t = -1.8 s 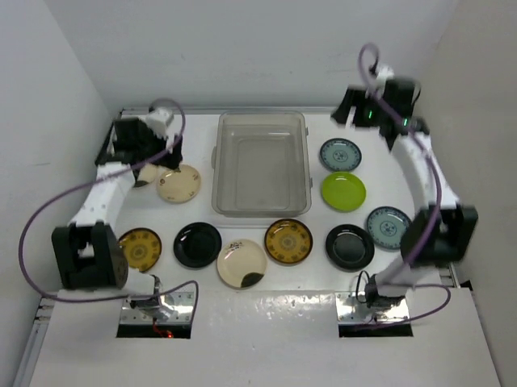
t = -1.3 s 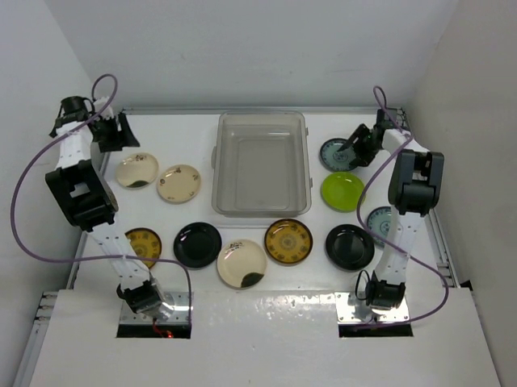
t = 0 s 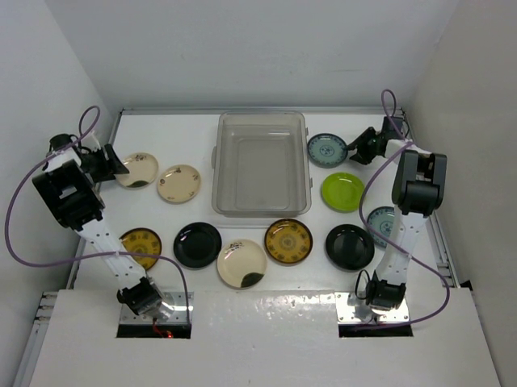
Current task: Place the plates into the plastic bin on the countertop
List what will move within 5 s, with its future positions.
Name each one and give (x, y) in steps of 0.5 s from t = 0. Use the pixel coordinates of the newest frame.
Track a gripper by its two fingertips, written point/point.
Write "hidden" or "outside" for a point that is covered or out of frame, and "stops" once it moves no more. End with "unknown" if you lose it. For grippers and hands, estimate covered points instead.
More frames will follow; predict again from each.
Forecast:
blue patterned plate: (327, 150) (322, 142) (288, 131) (259, 136) (262, 167) (264, 169) (265, 169) (265, 169) hidden hidden hidden
cream plate with dark patch: (137, 170) (137, 170) (141, 173) (145, 175) (145, 160) (185, 125) (234, 136) (263, 166) stops
lime green plate: (343, 191) (343, 191) (343, 191) (343, 191) (343, 191) (343, 191) (343, 191) (341, 191) (344, 184) (335, 140) (291, 143)
cream floral plate: (179, 183) (179, 183) (182, 184) (186, 186) stops
robot's left gripper: (116, 177)/(128, 172) (117, 177)/(129, 172) (120, 178)/(130, 174) (129, 179)/(129, 179) (125, 153)/(125, 153) (138, 102)/(138, 102) (241, 131)/(241, 131) (242, 151)/(246, 152) (243, 146)/(253, 150) (176, 110)/(192, 114) (164, 168)/(180, 168)
robot's right gripper: (346, 150)/(351, 157) (340, 151)/(340, 151) (345, 116)/(345, 116) (279, 138)/(279, 138) (267, 153)/(286, 157) (296, 125)/(318, 130) (360, 173)/(376, 189) (355, 187)/(365, 197) (359, 192)/(359, 192) (371, 133)/(371, 133) (288, 140)/(288, 140)

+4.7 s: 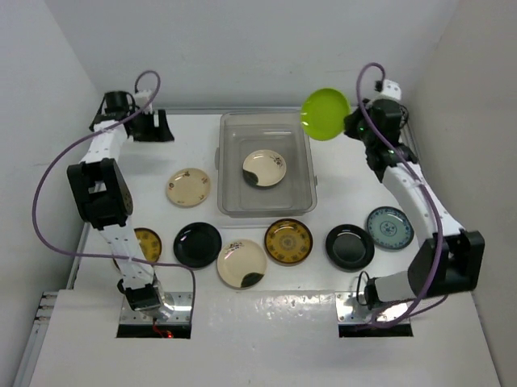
lime green plate: (326, 114) (266, 164) (265, 167) (265, 167) (265, 167) (265, 167) (265, 167) (265, 167) (265, 167) (265, 167) hidden
cream floral plate: (188, 187) (188, 187) (188, 187) (188, 170) (237, 156) (267, 162) (265, 167) stops
blue patterned plate: (389, 227) (389, 227) (389, 227) (389, 227) (389, 227) (389, 227) (389, 227) (387, 222) (385, 210) (359, 135) (275, 157)
robot's left gripper: (157, 138)/(174, 139) (165, 174)/(180, 174) (171, 179)/(180, 179) (176, 175)/(176, 175) (203, 94)/(203, 94) (253, 153)/(253, 153) (247, 148)/(250, 149) (242, 144)/(250, 147) (250, 157)/(258, 165) (188, 119)/(202, 125) (122, 210)/(138, 210)
robot's right gripper: (346, 118)/(346, 118) (285, 159)/(285, 159) (272, 152)/(294, 155) (288, 132)/(313, 134) (381, 181)/(398, 202) (414, 208)/(423, 236) (403, 227)/(409, 254) (401, 226)/(404, 242) (397, 227)/(397, 227) (390, 151)/(390, 151) (290, 149)/(290, 149)

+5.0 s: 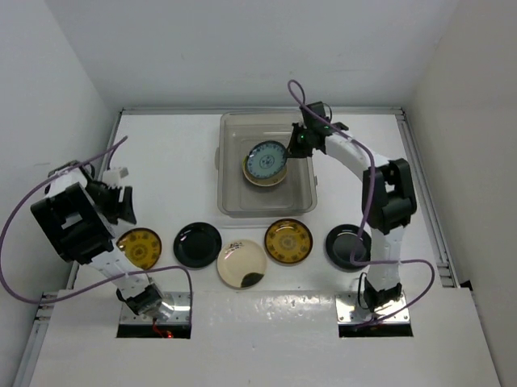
yellow patterned plate: (138, 249) (138, 249) (133, 221) (157, 158) (260, 150) (263, 165) (264, 165) (264, 165) hidden hidden hidden
black plate: (350, 247) (350, 247) (350, 247) (350, 247) (350, 245) (351, 226) (380, 190) (298, 157) (267, 160) (263, 164) (263, 164)
black plate: (197, 245) (197, 245) (197, 245) (197, 245) (197, 245) (197, 245) (197, 245) (197, 245) (197, 245) (197, 246) (194, 228)
cream plate with dark patch: (242, 264) (242, 264) (242, 264) (242, 264) (242, 264) (242, 264) (242, 264) (242, 264) (242, 264) (245, 266) (250, 270)
robot's left gripper: (119, 222)/(135, 222) (116, 251)/(132, 250) (119, 241)/(119, 241) (152, 117)/(152, 117) (245, 148)/(245, 148) (242, 152)/(248, 154) (231, 130)/(246, 138) (164, 149)/(172, 152) (170, 224)/(183, 228) (182, 237)/(188, 240) (172, 222)/(172, 222)
robot's right gripper: (288, 154)/(288, 154) (275, 160)/(294, 162) (289, 145)/(312, 148) (373, 214)/(388, 234) (364, 237)/(372, 250) (367, 243)/(367, 243) (401, 194)/(401, 194) (313, 142)/(313, 142) (278, 157)/(289, 161) (288, 150)/(304, 152) (333, 168)/(349, 174)

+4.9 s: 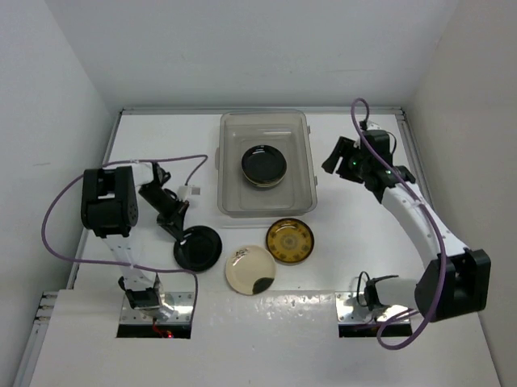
black plate: (197, 248) (179, 131) (259, 147) (263, 161) (263, 163) (263, 163) hidden hidden hidden hidden hidden
yellow patterned plate: (290, 240) (290, 240) (290, 240) (293, 242) (354, 217) (280, 123) (265, 158) stops
cream plate with dark patch: (250, 270) (250, 270) (250, 270) (250, 270) (250, 270) (250, 270) (250, 270) (250, 270) (247, 270) (228, 262) (261, 156)
robot's left gripper: (181, 238)/(181, 238) (155, 133)/(155, 133) (243, 138)/(243, 138) (238, 155)/(244, 157) (233, 139)/(244, 145) (156, 130)/(172, 133) (137, 154)/(152, 154) (133, 153)/(149, 154) (130, 161)/(148, 164) (125, 167)/(142, 170) (119, 171)/(136, 172)
robot's right gripper: (325, 164)/(341, 170) (328, 214)/(342, 222) (307, 238)/(316, 244) (312, 244)/(312, 244) (369, 226)/(369, 226) (309, 124)/(309, 124) (271, 148)/(288, 154) (268, 222)/(284, 215) (265, 260)/(271, 259) (251, 253)/(251, 253) (284, 142)/(284, 142)

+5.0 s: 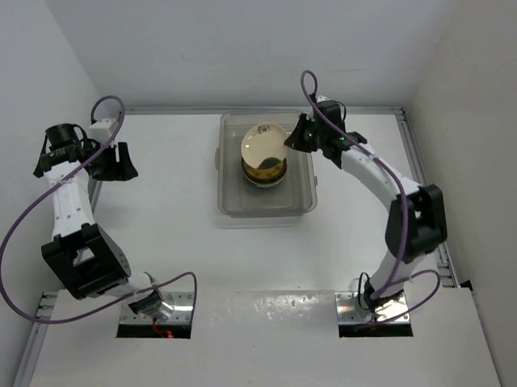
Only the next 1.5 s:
cream plate with dark patch: (265, 146) (266, 162) stops
robot's right gripper: (286, 142)/(286, 142) (273, 151)/(295, 156) (335, 135)/(362, 142) (404, 161)/(437, 175)

